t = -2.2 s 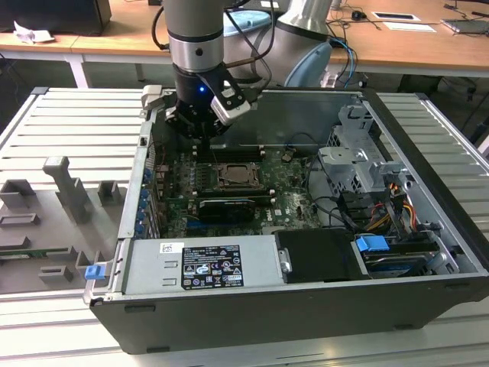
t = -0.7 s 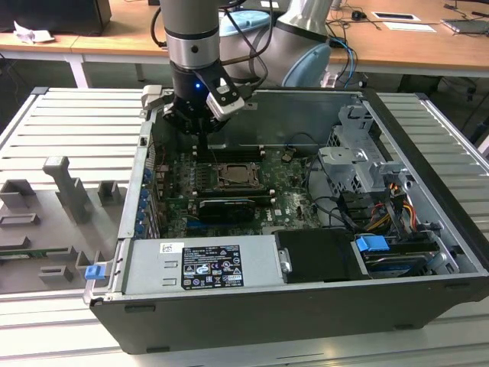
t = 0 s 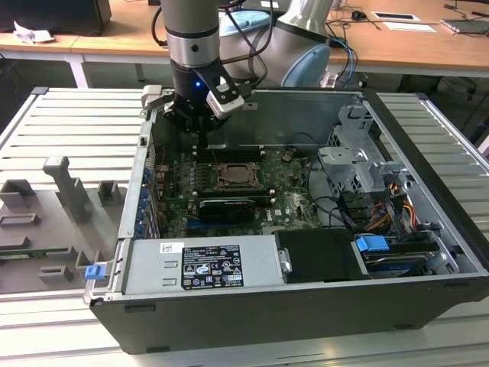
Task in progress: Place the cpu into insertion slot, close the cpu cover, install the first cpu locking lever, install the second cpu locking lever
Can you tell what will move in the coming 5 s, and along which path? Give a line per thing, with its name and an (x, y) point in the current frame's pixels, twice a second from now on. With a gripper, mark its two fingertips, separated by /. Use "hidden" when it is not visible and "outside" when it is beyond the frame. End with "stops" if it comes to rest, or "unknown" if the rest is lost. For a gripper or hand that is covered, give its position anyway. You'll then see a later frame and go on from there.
thin metal cpu locking lever: (214, 155) (214, 155) (214, 155) (215, 155) (216, 154) (217, 154) (221, 154) (225, 155) (229, 155) (234, 156) (234, 156)
gripper: (204, 148)/(204, 148) (204, 148)/(204, 148) (204, 148)/(204, 149) (206, 149)/(206, 149) (209, 148)/(209, 149) (211, 148)/(211, 148) (214, 148)/(213, 148) (216, 148)/(216, 148) (218, 148)/(217, 148) stops

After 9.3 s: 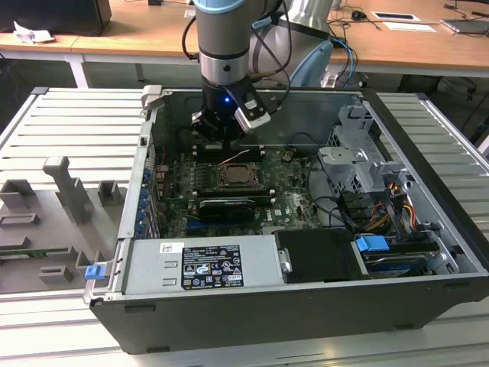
gripper: (227, 155)/(226, 155) (227, 155)/(226, 155) (228, 156)/(227, 156) (230, 157)/(230, 157) (232, 157)/(232, 157) (234, 157)/(234, 157) (236, 155)/(235, 155) (238, 156)/(238, 156) (241, 159)/(241, 159) stops

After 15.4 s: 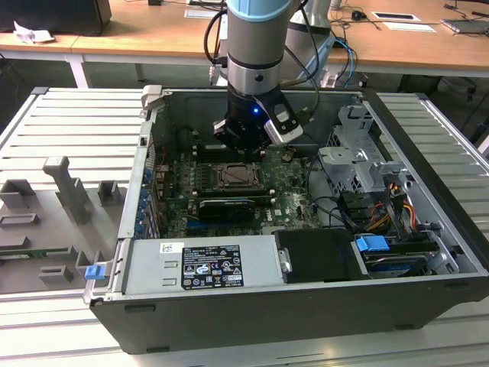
gripper: (248, 163)/(248, 163) (248, 164)/(248, 164) (248, 166)/(247, 166) (247, 170)/(247, 170) (247, 175)/(247, 175) (247, 178)/(247, 178) (235, 182)/(235, 182) (229, 185)/(229, 185) (228, 188)/(228, 188) (225, 187)/(225, 187) (223, 188)/(223, 188)

